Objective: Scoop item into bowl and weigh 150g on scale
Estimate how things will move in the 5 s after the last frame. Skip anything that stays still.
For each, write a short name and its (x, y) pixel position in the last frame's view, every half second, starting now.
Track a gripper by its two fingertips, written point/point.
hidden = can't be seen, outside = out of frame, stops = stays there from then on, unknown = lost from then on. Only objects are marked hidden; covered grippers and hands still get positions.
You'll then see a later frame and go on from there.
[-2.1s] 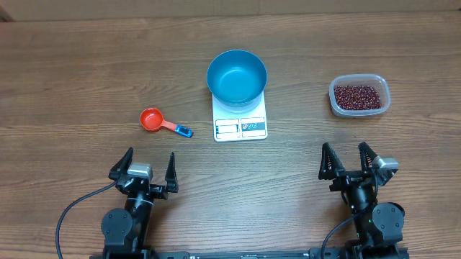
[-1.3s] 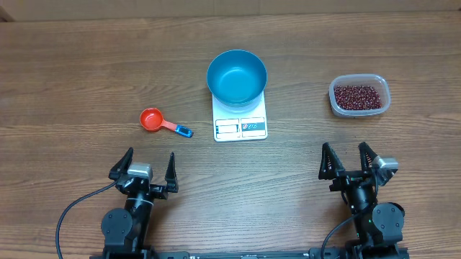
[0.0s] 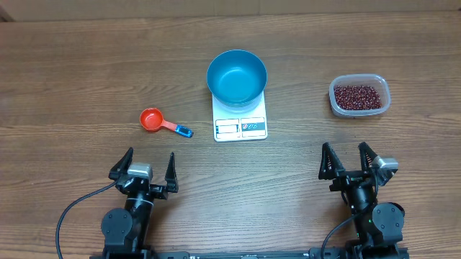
robot's left gripper: (133, 149)/(172, 154) (133, 149)/(172, 154) (133, 149)/(172, 154) (133, 149)/(172, 154) (131, 150)/(170, 153) (125, 141)/(168, 147) (101, 145)/(148, 145) (140, 118)/(181, 130) (166, 121)/(196, 128) (129, 143)/(158, 124) (130, 154)/(151, 129)

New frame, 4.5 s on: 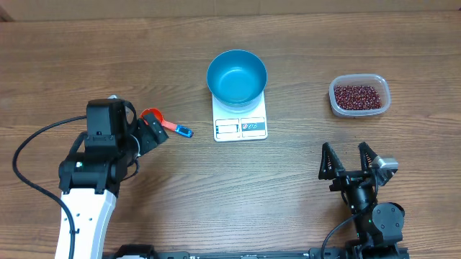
red measuring scoop with blue handle: (163, 124) (163, 124) (163, 124) (163, 124) (162, 125) (161, 129) (162, 131) (164, 143) (162, 146) (160, 152) (163, 160)
robot's left gripper: (129, 143)/(158, 124) (130, 154)/(151, 129) (127, 156)/(144, 131) (134, 142)/(146, 122) (145, 132)/(150, 123) (141, 132)/(141, 132) (154, 143)/(154, 143) (153, 150)/(153, 150) (148, 145)/(149, 145) (145, 153)/(145, 153) (150, 163)/(150, 163)
robot's right gripper: (325, 147)/(360, 145) (325, 147)/(360, 145) (325, 147)/(360, 145) (325, 147)/(360, 145) (325, 147)/(360, 145) (325, 147)/(360, 145) (325, 147)/(360, 145) (330, 145)/(366, 145) (316, 150)/(339, 148) (309, 155)/(318, 156) (300, 162)/(316, 163)

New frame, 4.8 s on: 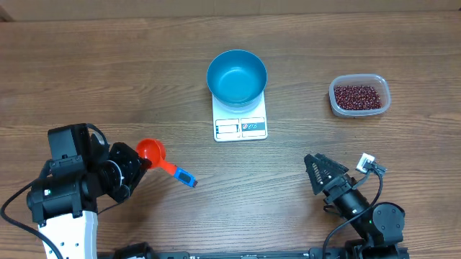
red measuring scoop with blue handle: (162, 160) (165, 158) (186, 147) (213, 147) (215, 148) (228, 152) (234, 153) (234, 153) (235, 153) (266, 165) (321, 152)
robot's left gripper: (148, 163)/(148, 163) (152, 164)/(152, 163) (174, 153)/(174, 153) (196, 156)/(196, 156) (199, 158)/(199, 158) (210, 161)/(210, 161) (215, 160)/(215, 160) (215, 160)/(215, 160) (215, 160)/(215, 159) (207, 177)/(221, 149) (230, 137)/(230, 137)
robot's right gripper: (304, 160)/(317, 157) (295, 159)/(313, 163) (278, 159)/(291, 157) (242, 180)/(256, 164) (228, 172)/(243, 161) (229, 168)/(237, 163) (232, 164)/(236, 163) (235, 160)/(238, 160) (237, 159)/(237, 159) (268, 175)/(268, 175) (326, 158)/(326, 158)

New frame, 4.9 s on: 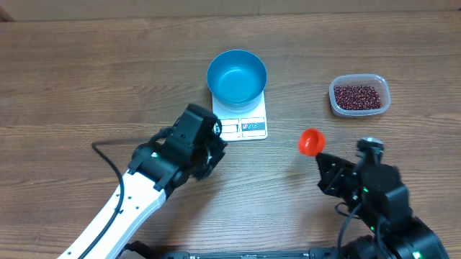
red measuring scoop with blue handle: (320, 153) (325, 150) (328, 150) (328, 150) (328, 150) (328, 150) (328, 150) (328, 150) (328, 150) (333, 148) (331, 147)
robot's left gripper: (221, 147)/(221, 147) (243, 125)/(243, 125) (243, 125)/(243, 125) (246, 120)/(246, 120) (246, 122)/(246, 122) (246, 123)/(246, 123) (246, 124)/(246, 124) (246, 125)/(246, 125) (244, 136)/(244, 136) (202, 119)/(241, 131) (202, 132)/(238, 146)
robot's right gripper: (321, 160)/(321, 160) (328, 158)/(328, 158) (330, 158)/(330, 158) (330, 158)/(330, 158) (330, 158)/(330, 158) (330, 158)/(330, 158) (330, 158)/(330, 158) (330, 158)/(330, 158) stops

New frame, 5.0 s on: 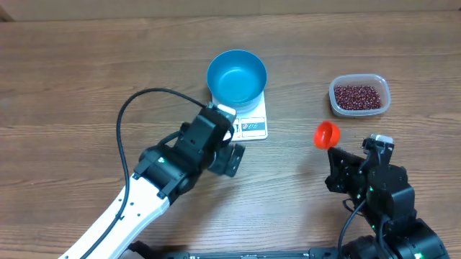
red measuring scoop with blue handle: (331, 147) (328, 142) (327, 141) (327, 141) (327, 141) (326, 140) (326, 138) (323, 136) (316, 138) (320, 141) (323, 145)
robot's left gripper: (200, 135)/(236, 150) (169, 130)/(206, 152) (172, 122)/(206, 149) (173, 122)/(206, 150) (164, 118)/(196, 147) (170, 120)/(199, 150) stops
robot's right gripper: (333, 154)/(333, 154) (330, 148)/(330, 148) (328, 148)/(328, 148) (328, 148)/(328, 148) (328, 148)/(328, 148) (327, 148)/(328, 148) (327, 148)/(327, 148) (327, 138)/(327, 138) (316, 147)/(316, 147) (315, 156)/(315, 156) (329, 156)/(329, 156)

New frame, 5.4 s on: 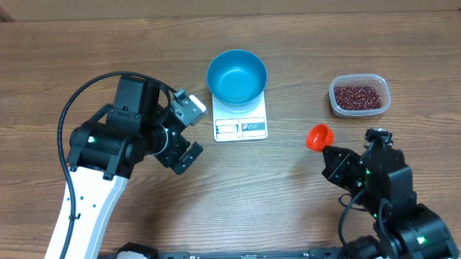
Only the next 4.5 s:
red measuring scoop with blue handle: (326, 147) (317, 143) (317, 142) (319, 144) (321, 147) (328, 147) hidden hidden hidden (370, 99)
robot's right gripper: (327, 154)/(327, 154) (316, 147)/(316, 147) (319, 149)/(319, 149) (320, 150)/(320, 150) (321, 154)/(321, 154) (331, 154)/(331, 154) (338, 133)/(338, 133) (359, 99)/(359, 99) (370, 95)/(370, 95) (373, 99)/(373, 99)

